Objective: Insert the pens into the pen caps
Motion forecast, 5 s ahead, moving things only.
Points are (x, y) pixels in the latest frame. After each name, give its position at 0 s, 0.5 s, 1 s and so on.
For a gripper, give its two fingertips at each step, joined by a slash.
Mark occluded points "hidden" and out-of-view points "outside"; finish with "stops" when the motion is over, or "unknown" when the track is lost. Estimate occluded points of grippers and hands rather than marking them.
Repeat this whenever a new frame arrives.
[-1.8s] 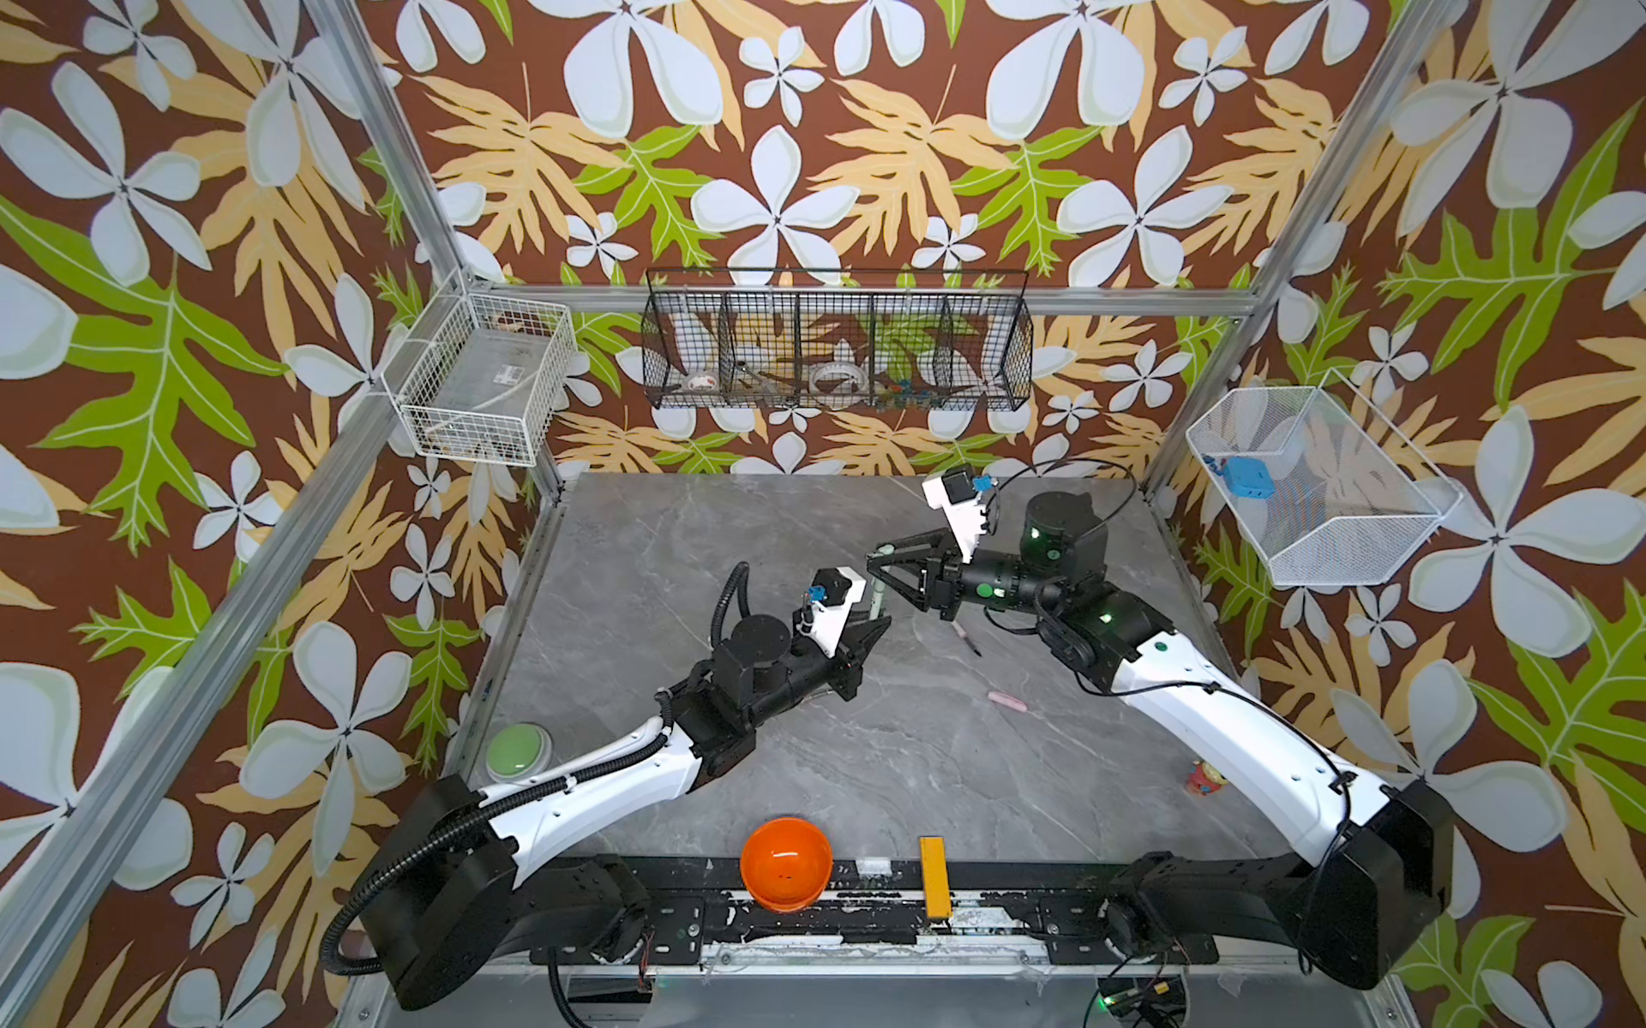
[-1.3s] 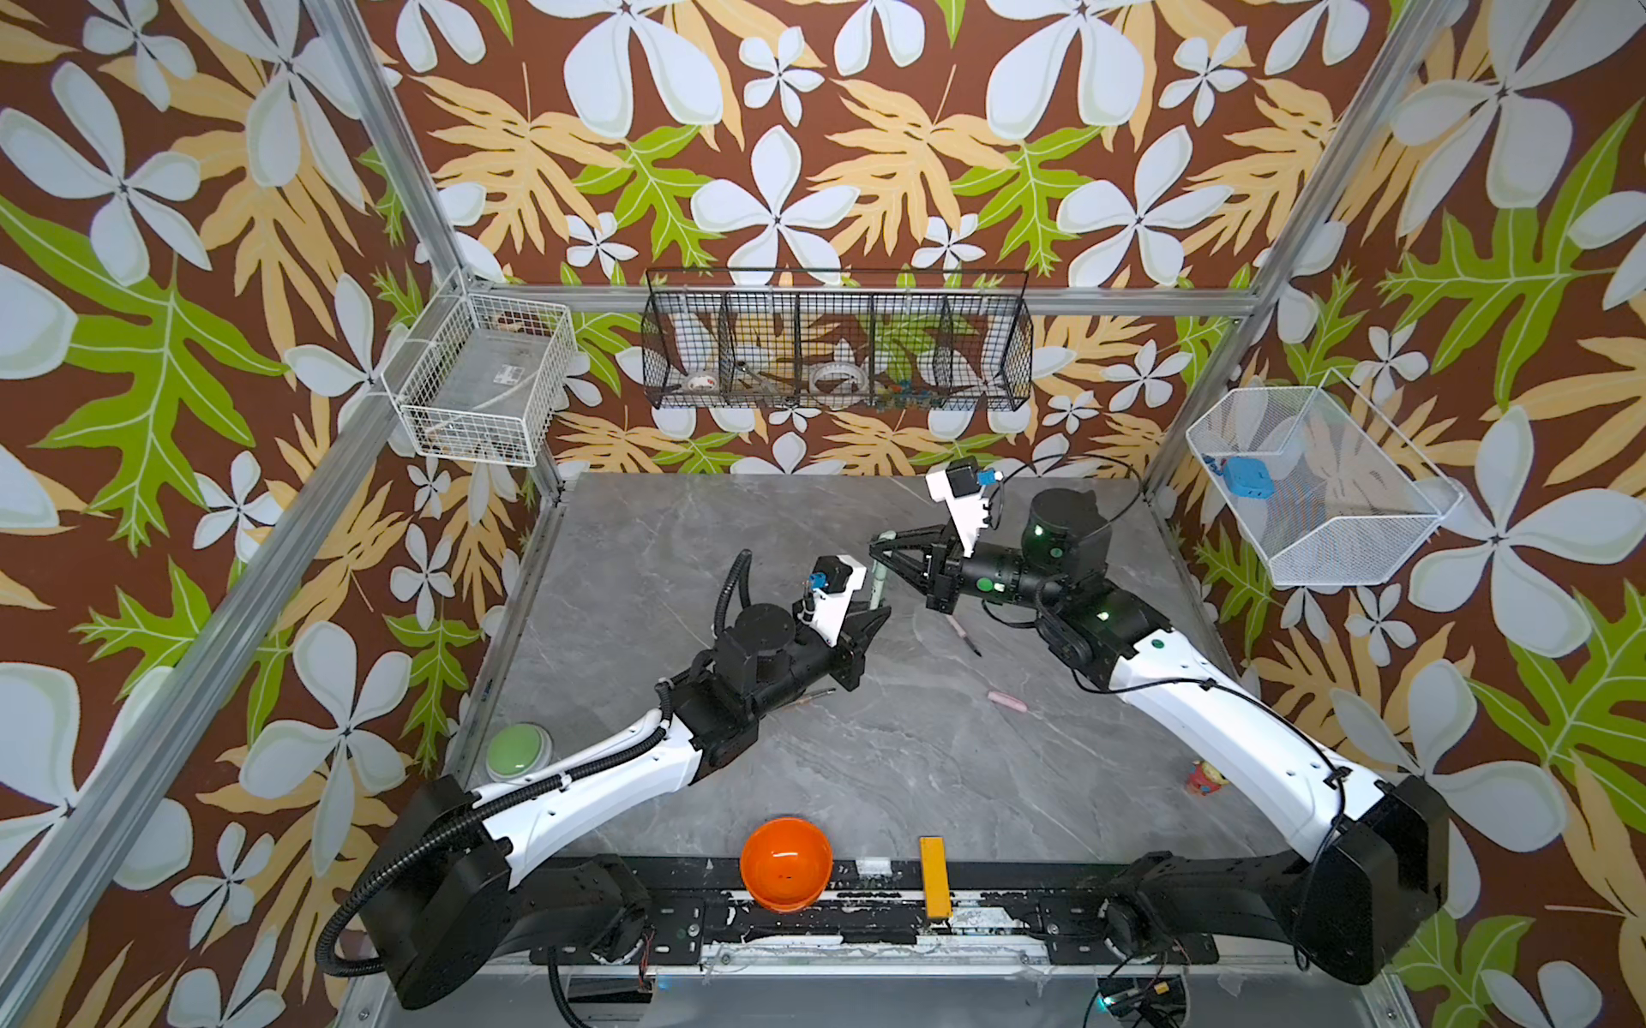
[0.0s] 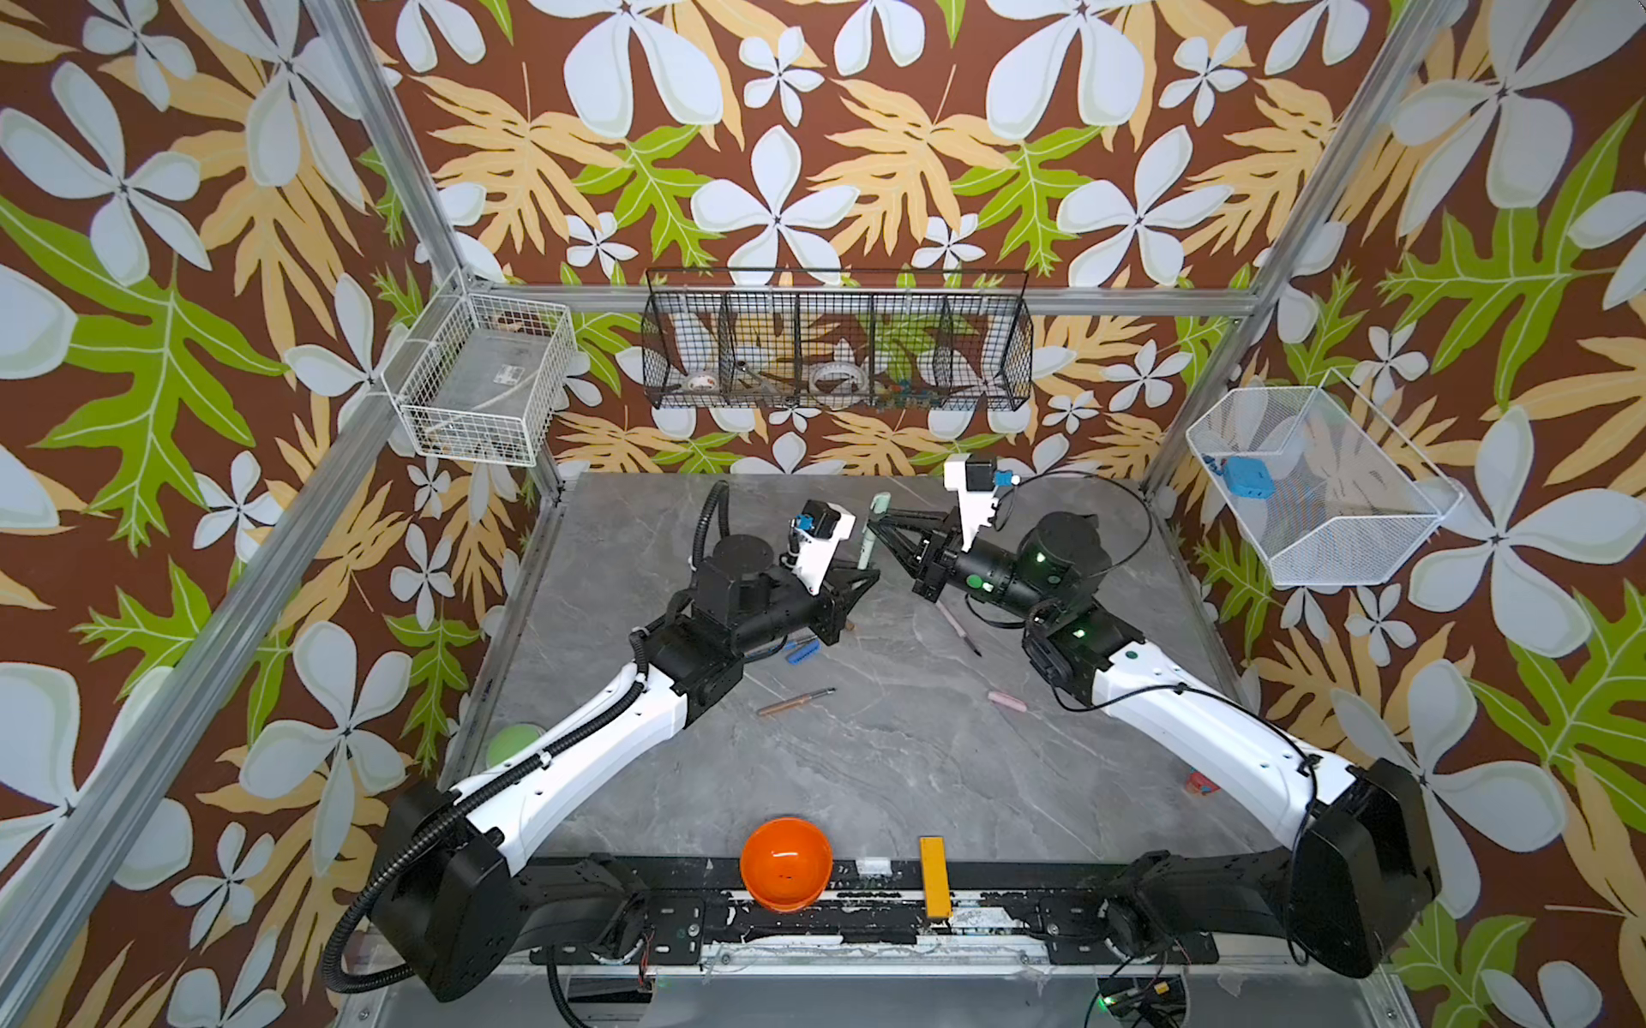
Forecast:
light green pen: (864, 553) (846, 565) (855, 576) (859, 570) (844, 513) (848, 529) (866, 558) (906, 574) (963, 601) (1010, 622) (1017, 623)
light green pen cap: (877, 511) (851, 524) (860, 535) (862, 529) (839, 474) (845, 490) (867, 521) hidden hidden hidden hidden
robot's left gripper: (869, 563)/(874, 567) (856, 580)/(862, 585) (865, 598)/(870, 602) (870, 593)/(875, 598) (869, 570)/(874, 574) (879, 545)/(885, 550) (879, 573)/(885, 578) (892, 584)/(897, 588) (839, 583)/(884, 608) (797, 602)/(853, 624) (789, 613)/(846, 634)
robot's right gripper: (869, 526)/(869, 525) (874, 554)/(883, 539) (858, 551)/(865, 534) (852, 536)/(852, 535) (855, 534)/(856, 533) (877, 527)/(879, 525) (876, 555)/(886, 539) (867, 540)/(867, 540) (964, 525)/(966, 525) (1018, 596)/(1020, 596) (1024, 601)/(1037, 599)

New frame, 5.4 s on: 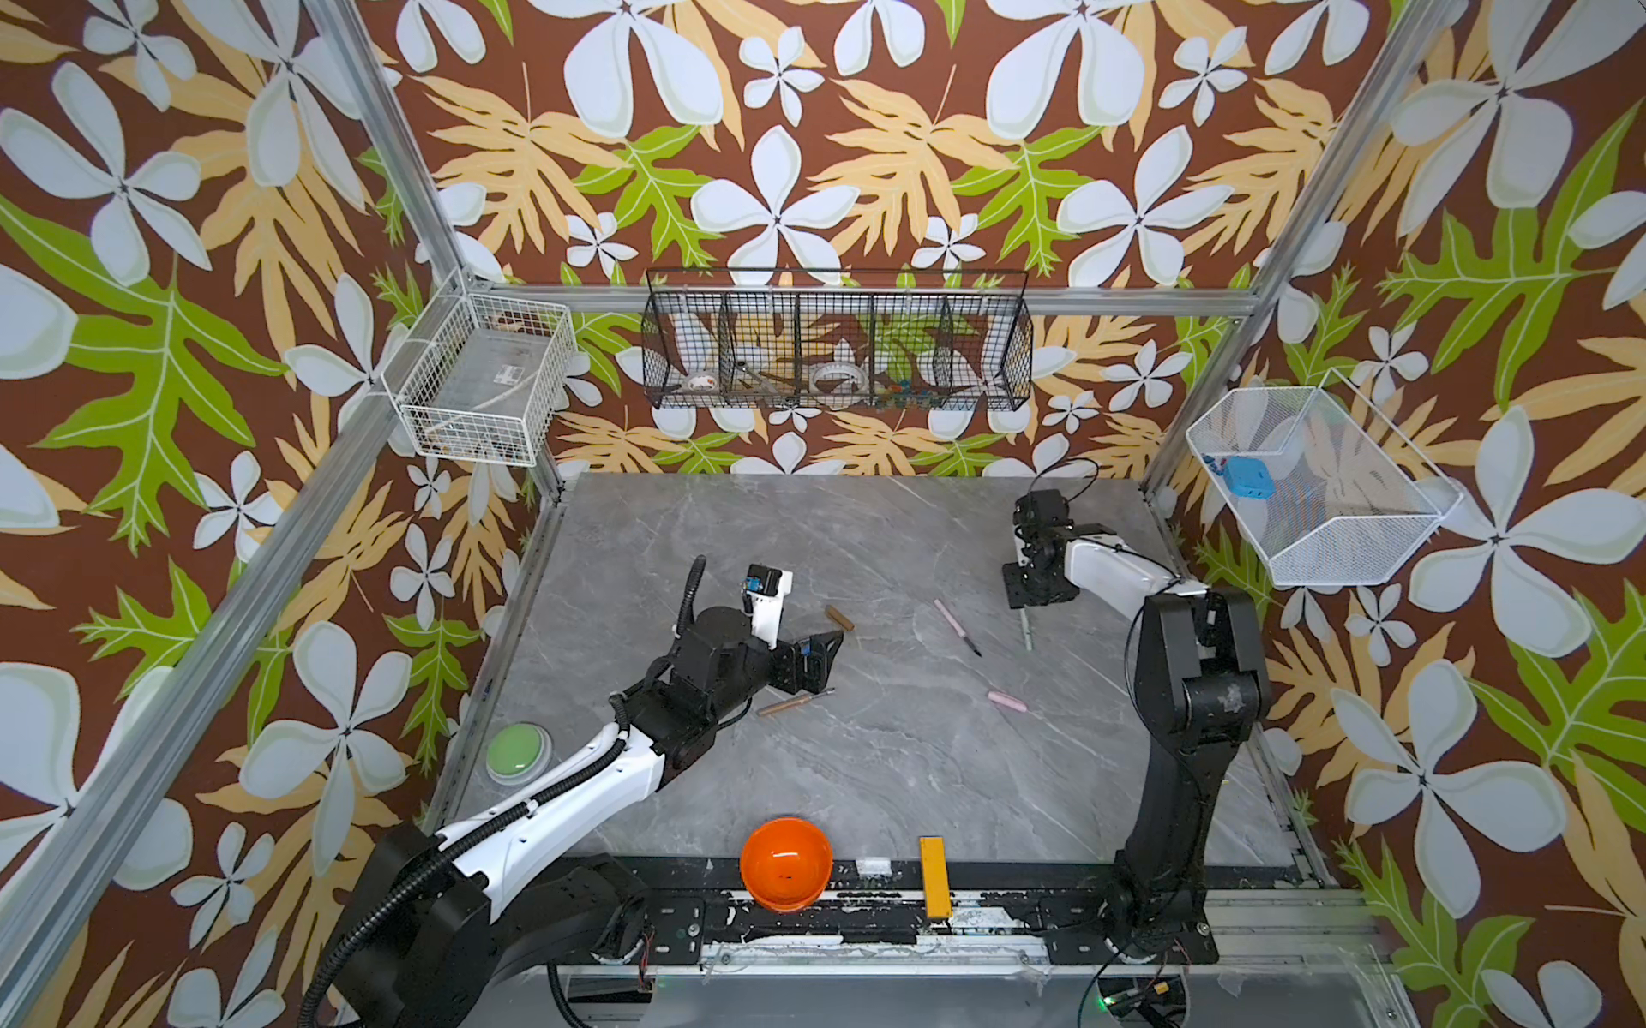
tan pen: (797, 699) (797, 699) (797, 699) hidden (797, 699) (797, 699) (797, 699) hidden (852, 665) (871, 657) (874, 662)
robot's left gripper: (782, 616)/(840, 636) (804, 627)/(859, 649) (876, 608)/(928, 630) (784, 646)/(841, 665) (763, 685)/(818, 708) (759, 702)/(807, 724) (779, 716)/(798, 726) (801, 724)/(805, 726) (853, 685)/(858, 687) (865, 687)/(870, 689) (869, 680)/(874, 682)
robot's right gripper: (1016, 596)/(1046, 592) (1018, 606)/(1053, 608) (1004, 595)/(1035, 598) (937, 612)/(965, 607) (920, 644)/(947, 636) (919, 646)/(946, 639) (919, 646)/(945, 639) (921, 647)/(947, 642) (890, 670)/(913, 672) (873, 644)/(892, 649) (865, 637)/(877, 640)

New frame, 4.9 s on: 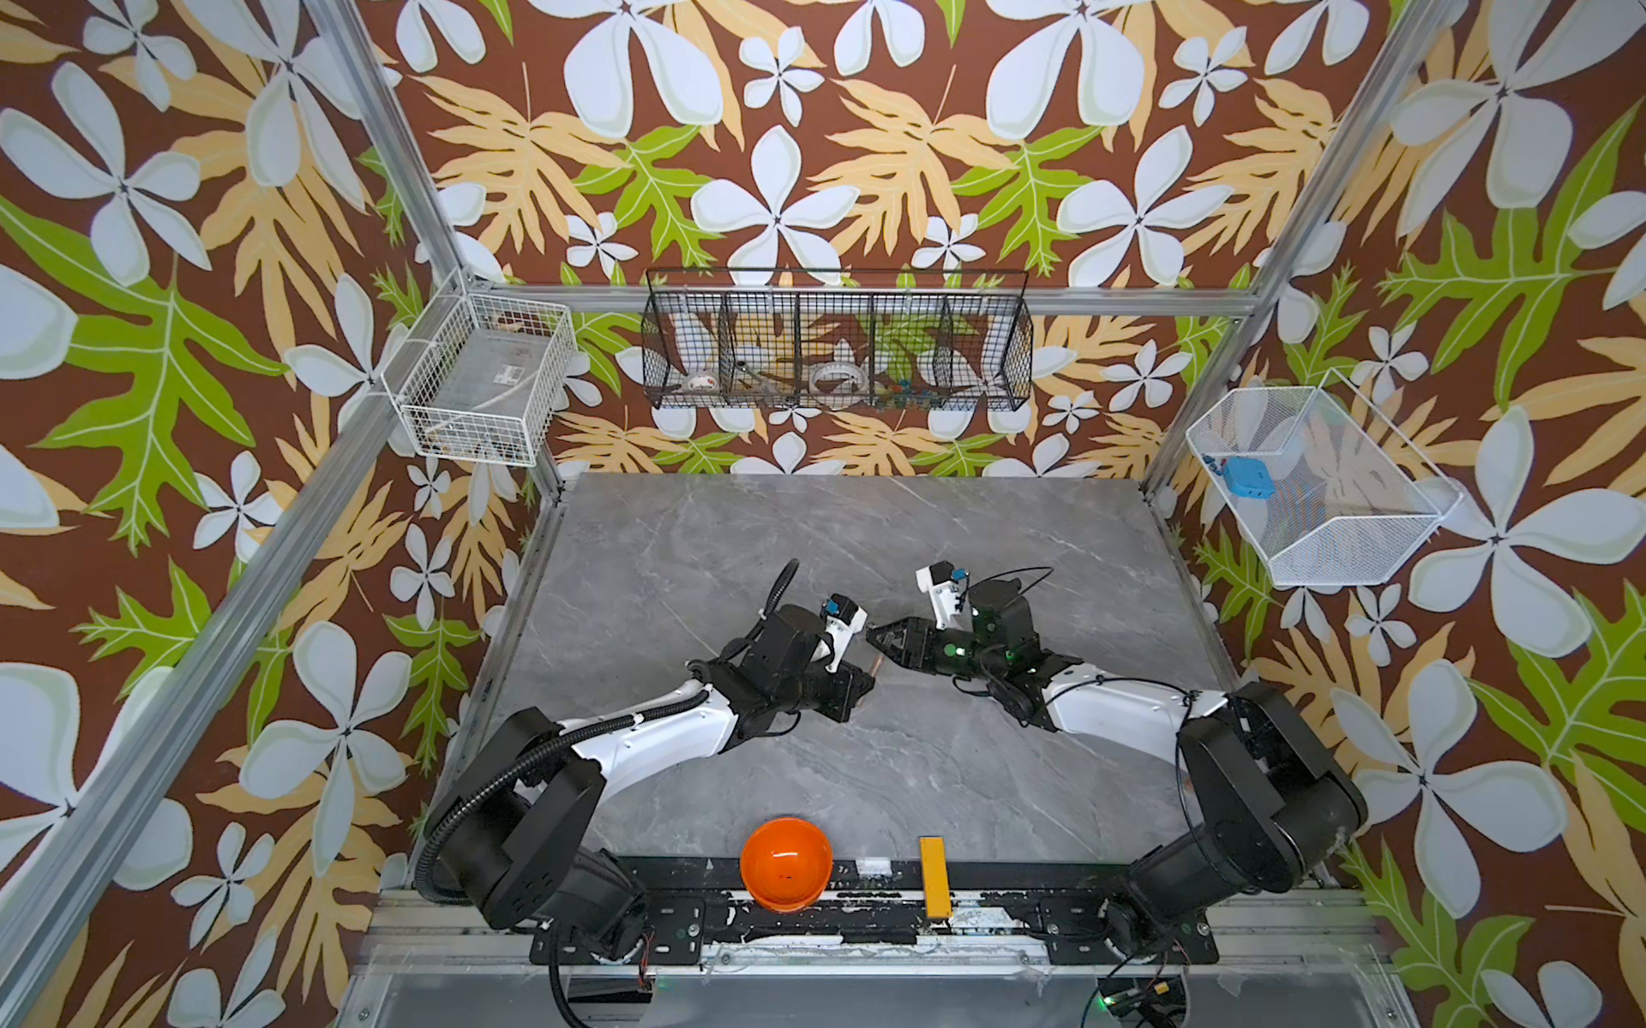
tan pen: (874, 663) (872, 660) (870, 658) (870, 656) (855, 642) (809, 615) stops
tan pen cap: hidden hidden hidden hidden hidden (838, 617) (838, 617) (838, 617) (862, 638) stops
robot's left gripper: (868, 682)/(873, 684) (867, 670)/(879, 676) (869, 665)/(895, 677) (880, 673)/(889, 677) (863, 661)/(868, 663) (809, 632)/(816, 635) stops
robot's right gripper: (868, 636)/(881, 640) (865, 629)/(867, 629) (864, 617)/(865, 617) (865, 621)/(865, 620) (865, 589)/(883, 585) (833, 579)/(857, 573) (824, 615)/(846, 604) (831, 614)/(839, 610) (855, 644)/(874, 635) (849, 639)/(869, 628) (857, 649)/(874, 640)

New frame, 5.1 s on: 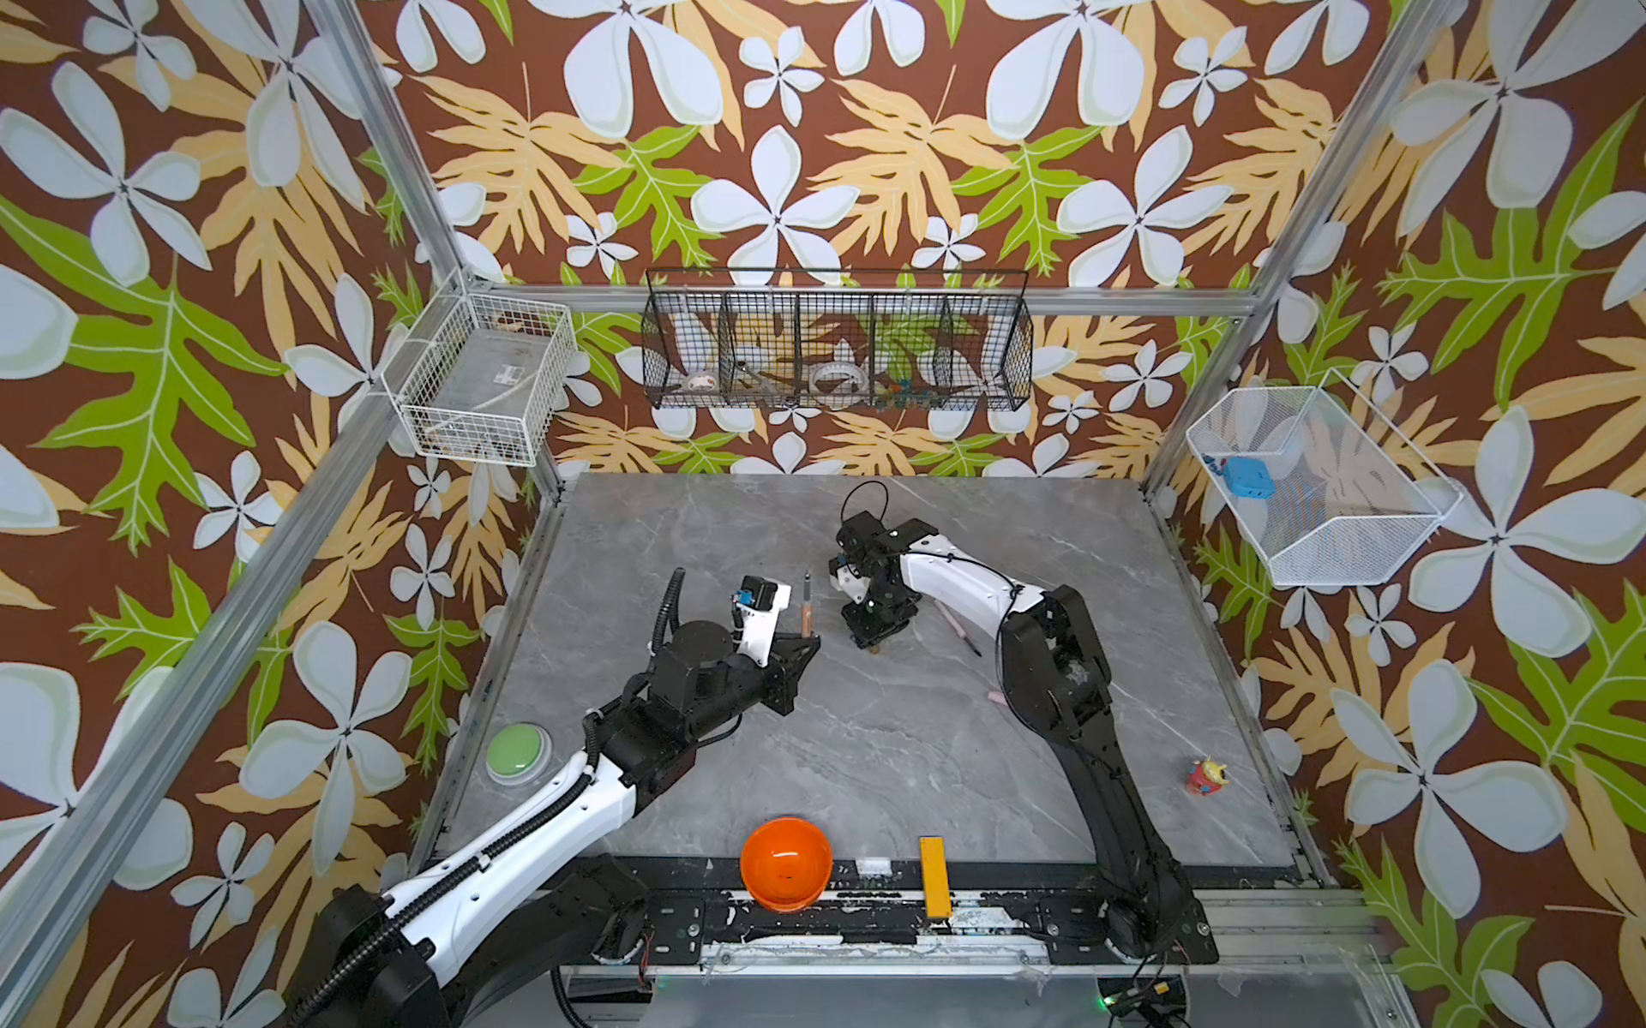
tan pen: (805, 614) (811, 620) (829, 620) (842, 608) (851, 610) (848, 610) (815, 590) (747, 577) (727, 582) stops
tan pen cap: (867, 640) (872, 633) (888, 593) (882, 544) (871, 548) hidden hidden (769, 625) hidden hidden hidden
robot's left gripper: (812, 640)/(818, 643) (816, 646)/(821, 649) (832, 646)/(838, 649) (852, 636)/(857, 639) (858, 634)/(862, 638) (856, 640)/(861, 644) (828, 615)/(834, 618) (746, 595)/(753, 596) (731, 610)/(738, 611) stops
robot's right gripper: (860, 648)/(873, 640) (866, 642)/(872, 638) (882, 606)/(889, 603) (875, 558)/(879, 555) (875, 536)/(879, 533) (873, 526)/(878, 525) (882, 605)/(902, 600) (794, 636)/(817, 624) (758, 622)/(783, 611) (753, 626)/(778, 611) (774, 611)/(796, 598)

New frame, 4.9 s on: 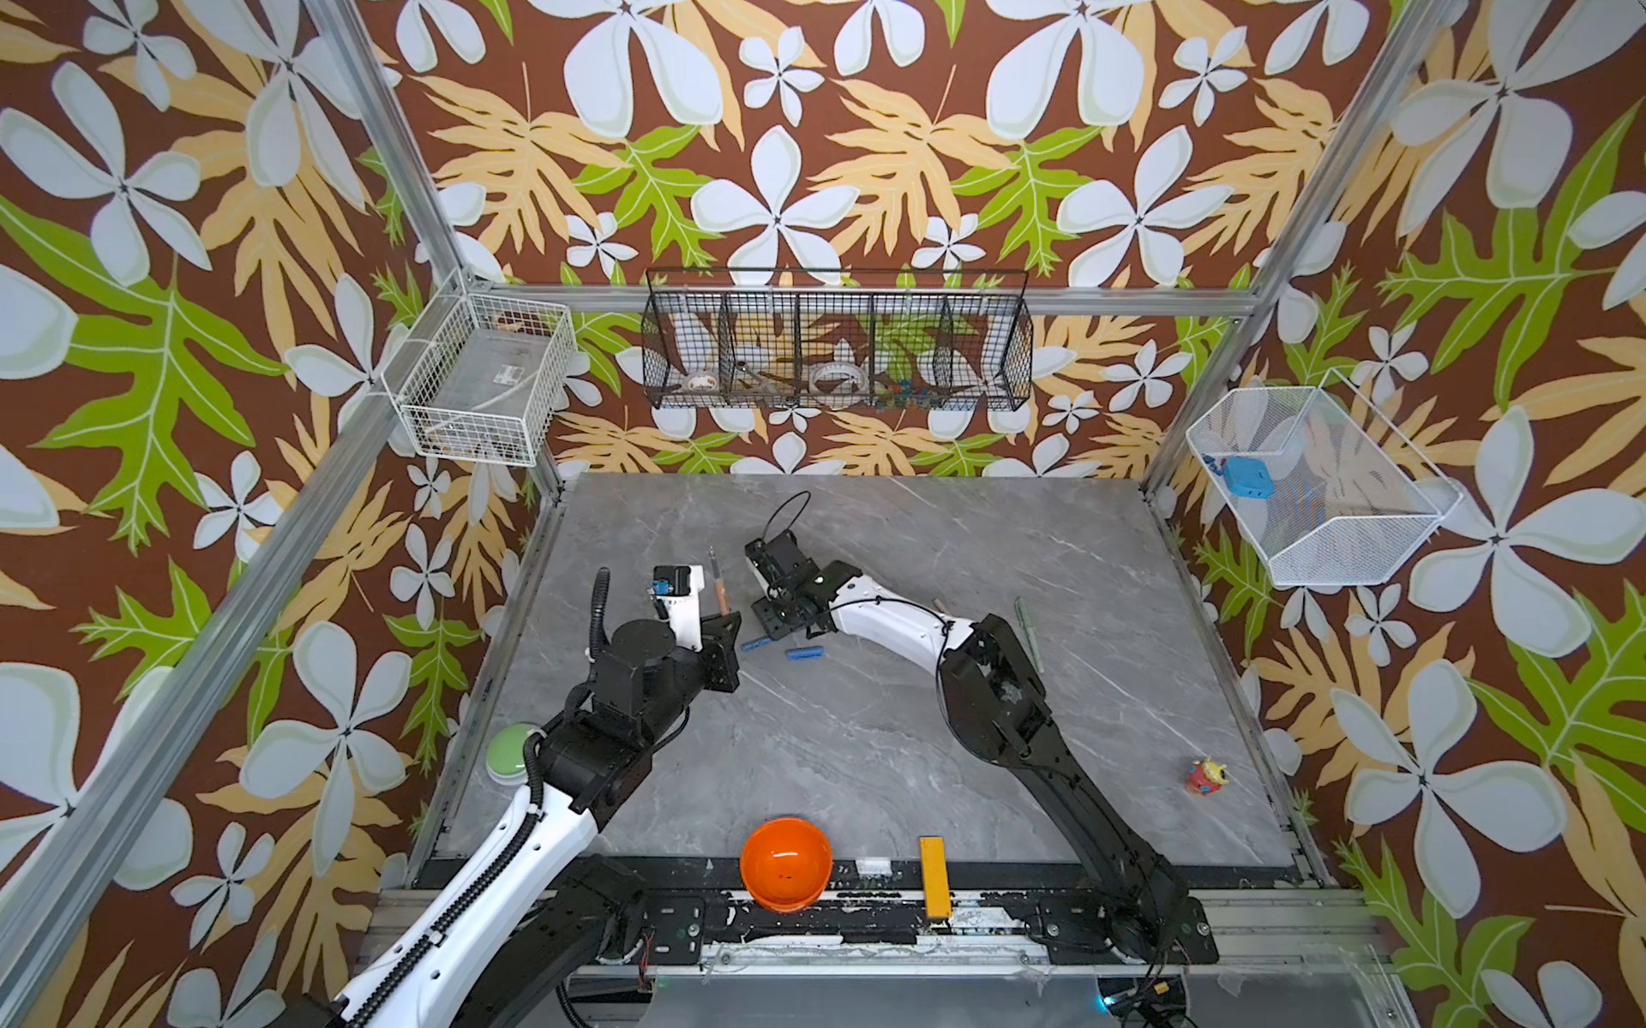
robot's right gripper: (766, 617)/(790, 602) (768, 611)/(790, 596) (793, 607)/(804, 599) (847, 616)/(847, 616) (843, 612)/(864, 600) (802, 591)/(822, 581) (795, 612)/(812, 603) (838, 642)/(856, 634) (833, 617)/(850, 613) (811, 625)/(831, 620) (827, 616)/(848, 613)

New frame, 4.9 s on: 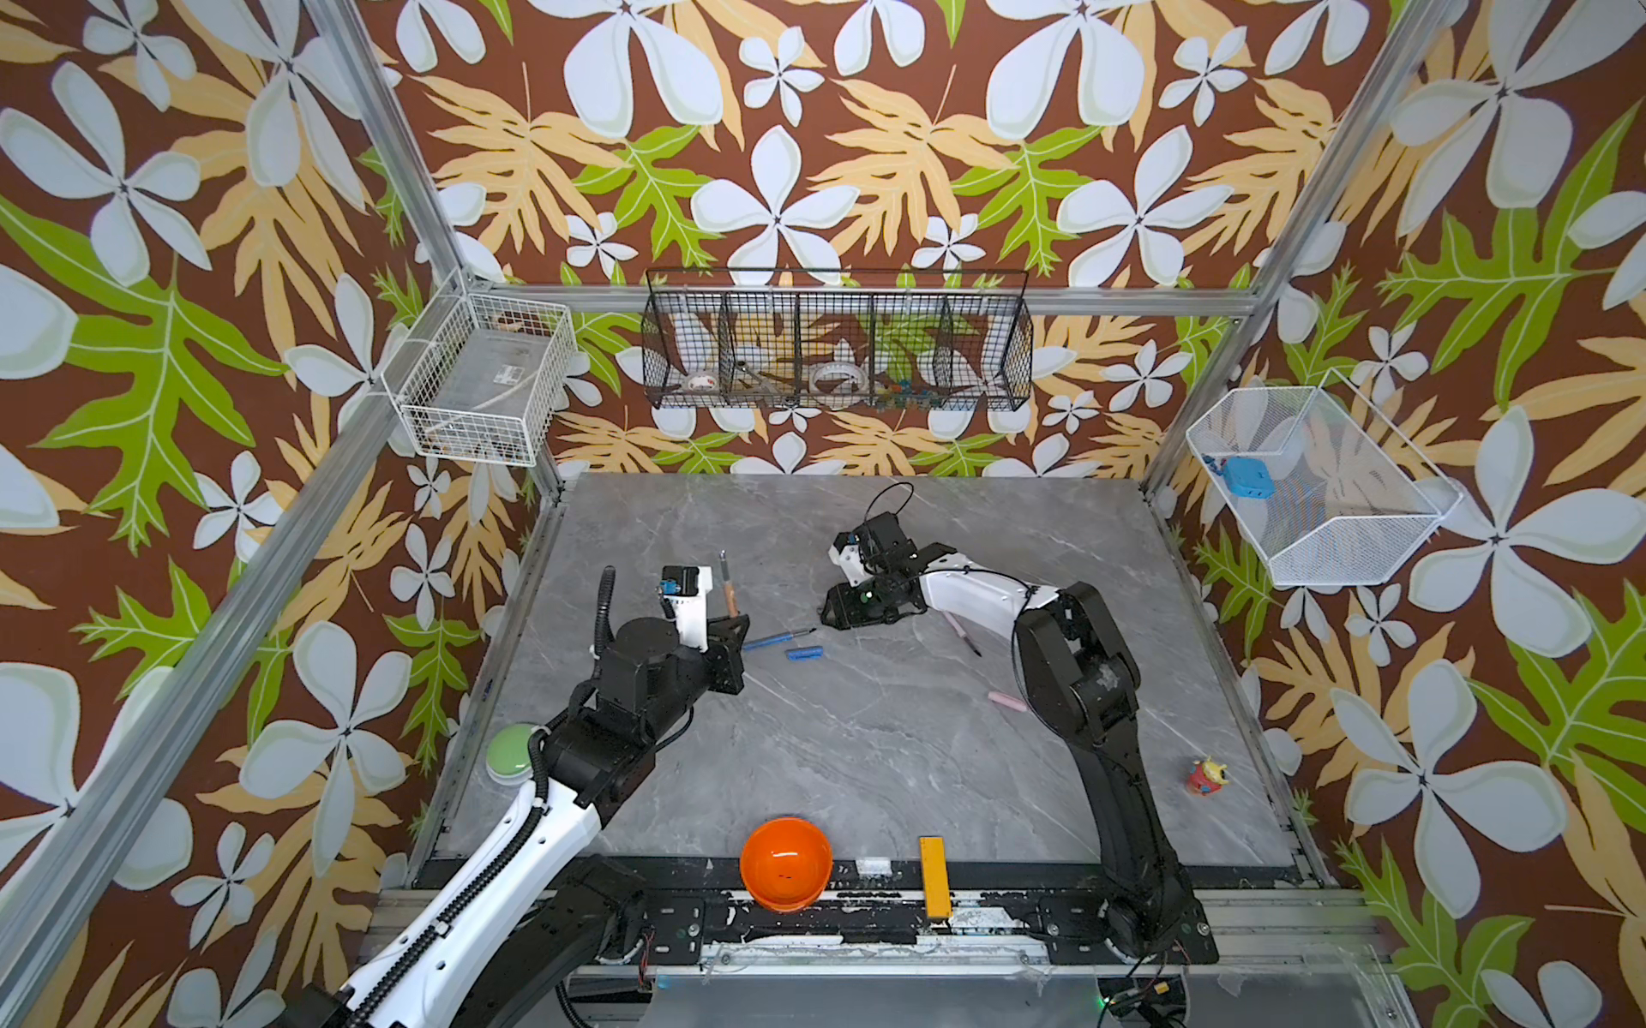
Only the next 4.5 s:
tan pen: (730, 594) (730, 594) (730, 594) (735, 597) (741, 601) (765, 626) (783, 648) (796, 651) (806, 650) (816, 650)
tan pen cap: hidden hidden hidden hidden hidden (892, 671) (892, 671) (892, 671) hidden (890, 625)
robot's left gripper: (739, 620)/(746, 620) (738, 619)/(745, 620) (739, 620)/(746, 621) (743, 623)/(750, 624) (750, 628)/(756, 629) (781, 656)/(787, 658) (791, 671)/(797, 674) (803, 671)/(809, 674) (812, 673)/(817, 676) (821, 675)/(826, 679)
robot's right gripper: (825, 621)/(846, 617) (826, 591)/(848, 589) (821, 590)/(843, 584) (837, 595)/(849, 590) (876, 638)/(882, 635) (885, 658)/(905, 648) (874, 669)/(895, 657) (883, 676)/(898, 666) (892, 673)/(898, 669) (893, 650)/(898, 648)

